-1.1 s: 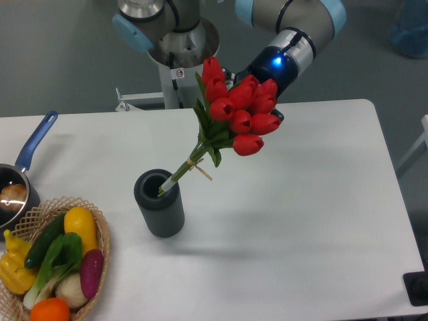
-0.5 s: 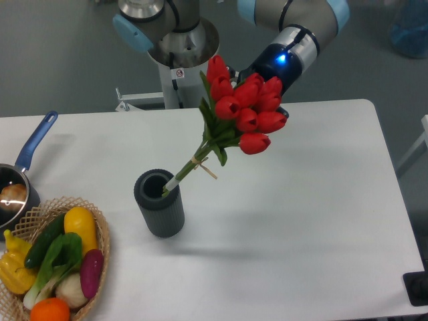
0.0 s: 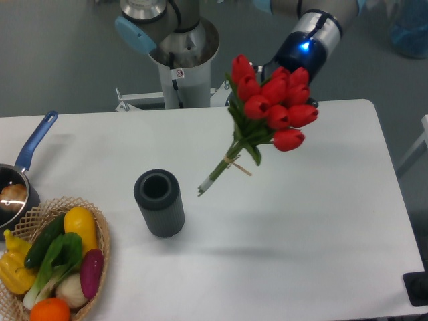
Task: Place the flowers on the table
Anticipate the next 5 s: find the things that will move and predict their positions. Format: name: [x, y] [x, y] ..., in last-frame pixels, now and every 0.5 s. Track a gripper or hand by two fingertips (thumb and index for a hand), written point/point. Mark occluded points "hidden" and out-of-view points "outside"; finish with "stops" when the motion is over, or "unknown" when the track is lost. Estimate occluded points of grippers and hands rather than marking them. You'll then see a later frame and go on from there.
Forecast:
red tulip bouquet: [266, 117] [295, 116] [285, 138] [275, 159] [265, 181] [257, 191] [254, 197] [252, 200] [252, 201] [250, 202] [248, 203]
human hand: outside outside outside outside outside outside outside outside outside [133, 305]/[148, 286] [140, 240]/[184, 226]
gripper: [258, 139]/[238, 127] [289, 133]/[268, 122] [298, 151]/[278, 144] [291, 164]/[273, 158] [285, 175]/[270, 167] [276, 183]/[263, 174] [269, 189]/[257, 180] [269, 194]/[256, 185] [267, 196]/[255, 186] [267, 195]/[254, 185] [275, 200]/[248, 179]

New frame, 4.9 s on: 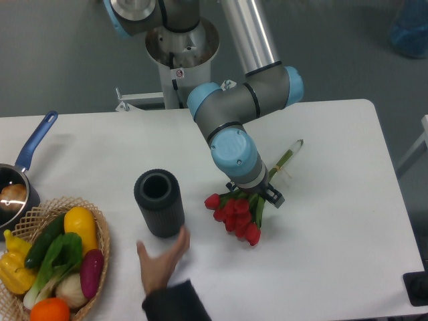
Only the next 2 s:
dark grey cylindrical vase: [160, 203] [163, 210] [163, 211] stops
human hand: [139, 242]/[184, 227] [144, 226]/[188, 211] outside outside outside
gripper: [274, 200]/[249, 179] [291, 197]/[261, 178] [296, 200]/[263, 181] [320, 176]/[283, 159] [339, 149]/[305, 131]

